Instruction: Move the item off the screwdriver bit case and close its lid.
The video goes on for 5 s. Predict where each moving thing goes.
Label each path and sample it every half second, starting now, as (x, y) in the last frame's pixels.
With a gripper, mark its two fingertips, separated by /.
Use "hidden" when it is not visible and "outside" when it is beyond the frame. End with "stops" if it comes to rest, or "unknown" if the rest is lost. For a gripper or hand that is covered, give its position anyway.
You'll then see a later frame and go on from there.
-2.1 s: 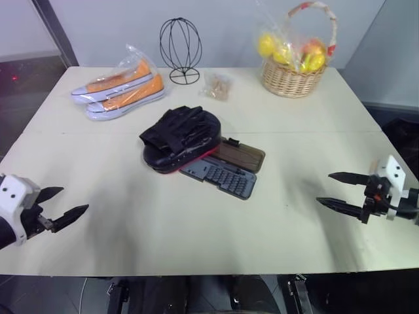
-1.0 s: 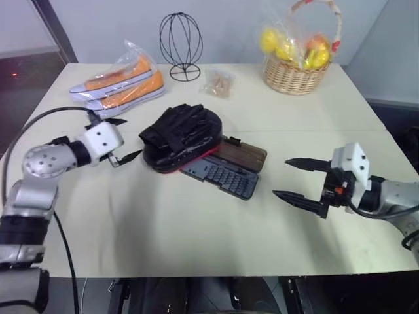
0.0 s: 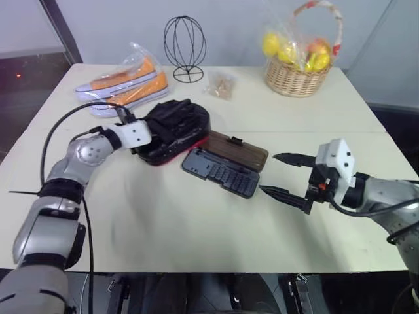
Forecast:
black and red boxing pad: (172, 132) (60, 167) (41, 176) (35, 181) stops
screwdriver bit case with translucent lid: (223, 164) (223, 164) (223, 164) (223, 164) (218, 163) (212, 163) (207, 173) (199, 199) (198, 224) (197, 223) (196, 220)
left gripper: (164, 121)/(165, 135) (50, 159)/(55, 173) (29, 167)/(38, 189) (3, 185)/(24, 222) (117, 155)/(134, 183) (139, 156)/(154, 182) (137, 166)/(150, 193) (137, 192)/(143, 224) (145, 203)/(147, 240) (144, 200)/(147, 235) (144, 199)/(148, 234)
right gripper: (272, 156)/(259, 186) (264, 155)/(253, 184) (264, 155)/(254, 185) (270, 154)/(260, 181) (255, 136)/(245, 159) (244, 138)/(236, 150) (233, 151)/(232, 155) (221, 166)/(221, 168) (215, 179)/(215, 182) stops

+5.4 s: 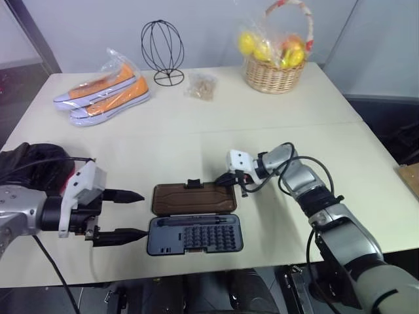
left gripper: (145, 198)/(149, 233) (148, 197)/(151, 231) (154, 208)/(156, 232) (160, 228)/(160, 233) (168, 233)/(168, 237) (170, 235)/(170, 238) (170, 234)/(170, 237) (170, 228)/(170, 230) (164, 210)/(164, 213) (168, 228)/(168, 231) (171, 233)/(171, 237)
right gripper: (214, 181)/(215, 184) (216, 179)/(217, 185) (224, 169)/(225, 192) (236, 166)/(236, 198) (227, 166)/(227, 193) (220, 174)/(220, 183) (219, 179)/(219, 181) (221, 177)/(222, 180) (220, 178)/(220, 180) (219, 175)/(219, 178) (218, 174)/(219, 182)

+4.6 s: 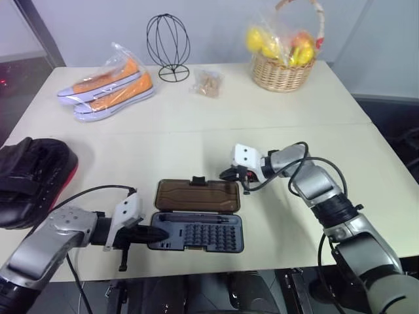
screwdriver bit case with translucent lid: (196, 215) (196, 215) (197, 215) (197, 214) (198, 213) (198, 212) (197, 209) (198, 210) (201, 214) (203, 217) (206, 221)
left gripper: (169, 234)/(169, 237) (171, 233)/(171, 236) (172, 233)/(172, 237) (173, 235)/(173, 238) (174, 236)/(174, 239) (172, 223)/(172, 226) (165, 163)/(165, 166) (162, 160)/(163, 163) (169, 174)/(171, 178) (179, 182)/(180, 187) (190, 195)/(190, 199)
right gripper: (219, 175)/(219, 177) (218, 174)/(219, 183) (218, 174)/(218, 186) (219, 175)/(219, 182) (220, 176)/(220, 178) (222, 175)/(222, 178) (224, 175)/(224, 177) (223, 173)/(224, 177) (224, 170)/(224, 178) (242, 178)/(240, 204) (269, 220)/(268, 250)

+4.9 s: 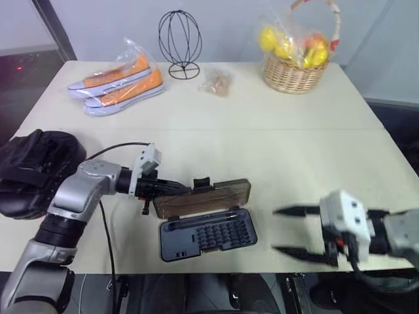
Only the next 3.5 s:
screwdriver bit case with translucent lid: (205, 219) (208, 228) (209, 232) (209, 236) (209, 239) (209, 240) (209, 240) (202, 226)
left gripper: (191, 188)/(190, 192) (190, 221)/(189, 224) (196, 217)/(195, 220) (202, 216)/(201, 219) (208, 215)/(206, 219) (206, 211)/(204, 214) (207, 213)/(206, 215) (204, 206)/(202, 209)
right gripper: (272, 212)/(271, 247) (255, 253)/(255, 261) (240, 261)/(241, 265) (228, 255)/(228, 259) (215, 249)/(216, 252) (228, 264)/(228, 268) (208, 262)/(209, 265) (202, 247)/(202, 250)

